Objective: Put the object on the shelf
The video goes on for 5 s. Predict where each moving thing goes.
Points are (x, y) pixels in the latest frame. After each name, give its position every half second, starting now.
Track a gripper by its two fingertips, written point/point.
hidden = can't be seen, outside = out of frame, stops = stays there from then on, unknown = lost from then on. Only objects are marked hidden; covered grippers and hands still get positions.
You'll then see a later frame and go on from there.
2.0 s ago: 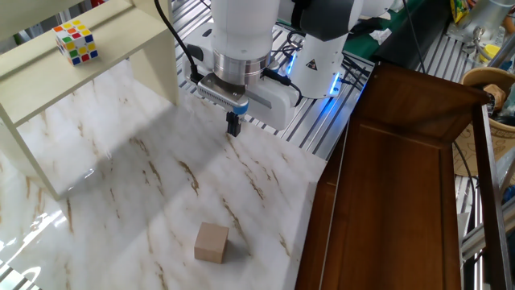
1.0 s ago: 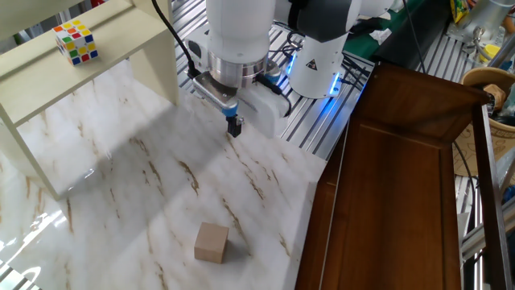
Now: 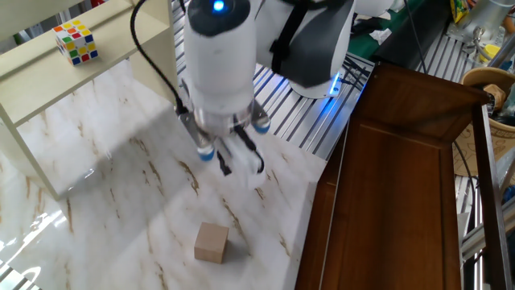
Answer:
gripper: (227, 175)/(227, 175) (225, 183)/(225, 183) (228, 182)/(228, 182) (227, 183)/(227, 183) (227, 183)/(227, 183) (228, 199)/(228, 199) (230, 213)/(230, 213) (226, 236)/(226, 236) (223, 239)/(223, 239) (217, 239)/(217, 239) (217, 239)/(217, 239)

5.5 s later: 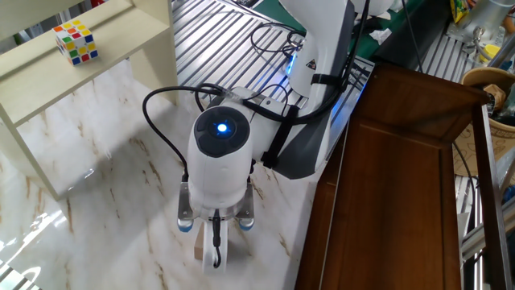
wooden cube: (212, 242) (212, 242) (212, 242) (212, 242) (212, 242) (211, 244) (211, 246) (211, 246) (212, 243) (215, 235) (218, 227)
gripper: (217, 239)/(217, 239) (214, 220)/(212, 259) (214, 221)/(207, 259) (215, 225)/(207, 262) (216, 226)/(208, 263) (215, 225)/(208, 262) (215, 225)/(208, 262) (215, 225)/(208, 262) (214, 229)/(211, 252) (216, 219)/(218, 243) (219, 211)/(224, 235)

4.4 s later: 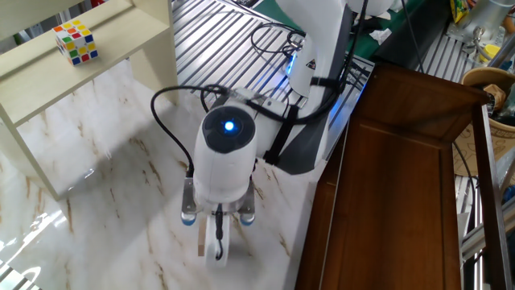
wooden cube: (214, 236) (217, 229) (220, 221) (220, 218) (219, 218) (218, 218) (218, 216) (224, 202) (231, 187) (240, 170) (243, 164)
gripper: (215, 224)/(214, 248) (217, 215)/(220, 239) (220, 205)/(227, 229) (218, 202)/(227, 226) (217, 203)/(227, 227) (216, 203)/(226, 227) (215, 203)/(225, 227) (217, 192)/(227, 217) (228, 171)/(239, 196) (238, 151)/(249, 175) (240, 147)/(251, 172)

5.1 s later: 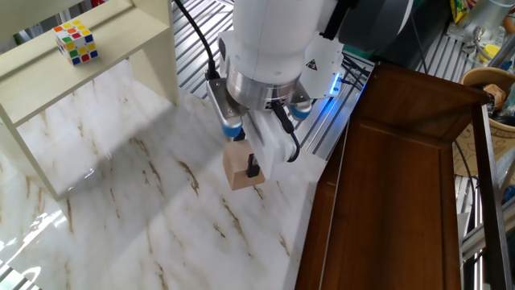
wooden cube: (243, 164) (243, 164) (244, 165) (243, 166) (249, 165) (280, 169) (306, 173) (337, 177) (365, 181) (375, 187) (379, 192)
gripper: (240, 148)/(251, 172) (240, 148)/(251, 172) (237, 149)/(254, 172) (235, 151)/(254, 173) (241, 150)/(260, 172) (267, 155)/(286, 178) (308, 157)/(328, 183) (343, 163)/(361, 190) (358, 163)/(374, 191) (373, 170)/(382, 198) (376, 174)/(381, 202)

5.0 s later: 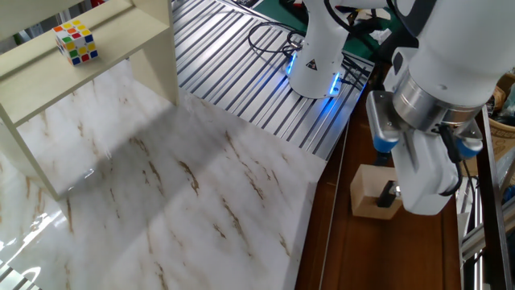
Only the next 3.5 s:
gripper: (376, 174)/(381, 202) (376, 174)/(381, 202) (376, 174)/(381, 202) (374, 166)/(382, 211) (376, 154)/(389, 200) (371, 144)/(391, 191) (338, 130)/(366, 174) (300, 124)/(334, 164)

